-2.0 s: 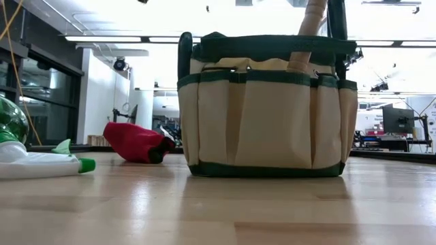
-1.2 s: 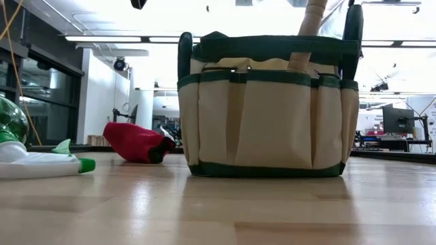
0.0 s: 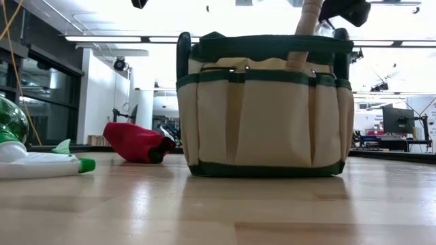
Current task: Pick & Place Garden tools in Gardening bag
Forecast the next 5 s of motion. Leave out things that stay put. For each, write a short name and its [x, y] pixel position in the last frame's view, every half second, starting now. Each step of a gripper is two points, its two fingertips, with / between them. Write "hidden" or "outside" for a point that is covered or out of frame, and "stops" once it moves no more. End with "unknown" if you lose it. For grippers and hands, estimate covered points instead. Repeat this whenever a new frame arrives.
green spray bottle: [20, 141] [20, 141] [20, 141] [20, 141] [20, 141] [20, 141] [20, 141] [20, 141] [20, 140] [19, 140] [53, 58]
robot's left gripper: outside outside outside outside [114, 6]/outside [73, 60]/[37, 39] [36, 109]/outside [34, 142]/outside [25, 162]/outside [22, 162]/outside [70, 91]/[44, 87]
robot's right gripper: [318, 19]/[318, 19] [327, 19]/[327, 19] [325, 22]/[325, 23] [321, 11]/[325, 27] [320, 7]/[324, 27] [320, 8]/[324, 28] [321, 10]/[326, 29] [322, 10]/[326, 30] [322, 10]/[326, 30] [322, 10]/[326, 30] [347, 15]/[351, 34]

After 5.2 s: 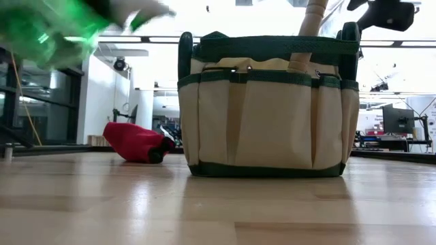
green spray bottle: [67, 26] [124, 18] [182, 10] [227, 4] [222, 6] [216, 9] [213, 10] [210, 10] [228, 10] [252, 10] [274, 14]
robot's left gripper: [121, 29]/[107, 20] outside outside outside outside outside outside outside outside outside outside
robot's right gripper: [349, 13]/[353, 32] outside/[353, 18] outside outside outside outside outside outside outside outside outside

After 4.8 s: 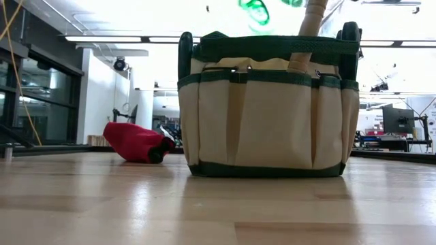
green spray bottle: [266, 10] [281, 23] [286, 41] [291, 59] [298, 73] [306, 82] [309, 86] hidden hidden hidden hidden
beige and green gardening bag: [268, 105] [268, 105] [268, 105] [268, 106] [274, 107] [283, 108] [294, 107] [317, 107] stops
wooden-handled garden tool: [299, 63] [299, 63] [299, 63] [299, 63] [308, 64] [322, 66] [334, 66] [358, 66] stops
robot's right gripper: outside outside outside [299, 12]/[301, 16] [300, 19]/[300, 22] [306, 23]/[305, 26] [308, 46]/[308, 49] [315, 58]/[316, 61] [317, 57]/[318, 61] [320, 51]/[323, 62] [321, 8]/[325, 24]

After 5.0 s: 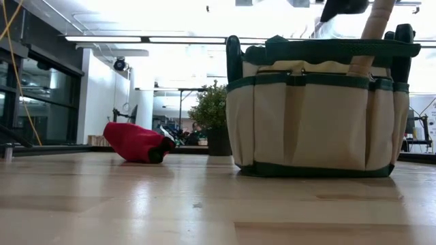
red and black gardening gloves: [138, 143] [138, 143] [138, 143] [136, 146] [136, 140] [173, 83] [221, 14] [235, 1] [238, 0] [239, 0] [242, 1]
robot's left gripper: outside [155, 81]/[146, 82] [138, 125]/[127, 124] [138, 146]/[127, 147] [127, 145]/[127, 145] [160, 52]/[160, 51] outside outside outside outside outside
robot's right gripper: [321, 8]/[325, 24] outside/[338, 2] outside/[340, 2] outside/[339, 3] outside/[339, 3] outside/[335, 0] outside outside outside outside outside

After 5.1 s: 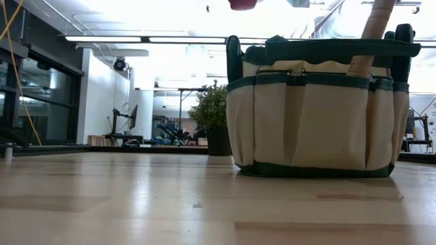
red and black gardening gloves: [243, 1] [279, 5] [292, 17] [286, 34] [281, 45] [279, 49] [279, 52] hidden hidden hidden hidden
robot's left gripper: outside outside outside outside outside outside outside outside outside outside [183, 4]/outside
robot's right gripper: outside outside outside [286, 20]/[287, 20] [280, 33]/[280, 33] [278, 33]/[278, 34] [276, 36]/[276, 37] [274, 28]/[278, 36] outside/[287, 4] outside outside

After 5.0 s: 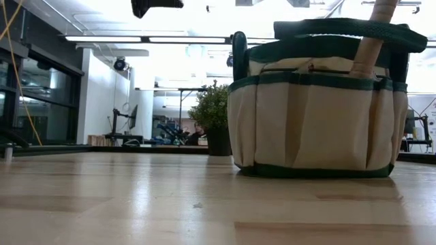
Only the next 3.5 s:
robot's left gripper: [183, 4]/outside [158, 15]/outside [132, 29]/[126, 6] [119, 42]/[114, 22] [116, 61]/[115, 45] [116, 69]/[114, 53] [114, 66]/[107, 49] [114, 67]/[108, 51]
robot's right gripper: outside outside [328, 5]/[328, 6] [335, 29]/[335, 29] [341, 64]/[341, 64] [340, 66]/[340, 66] stops

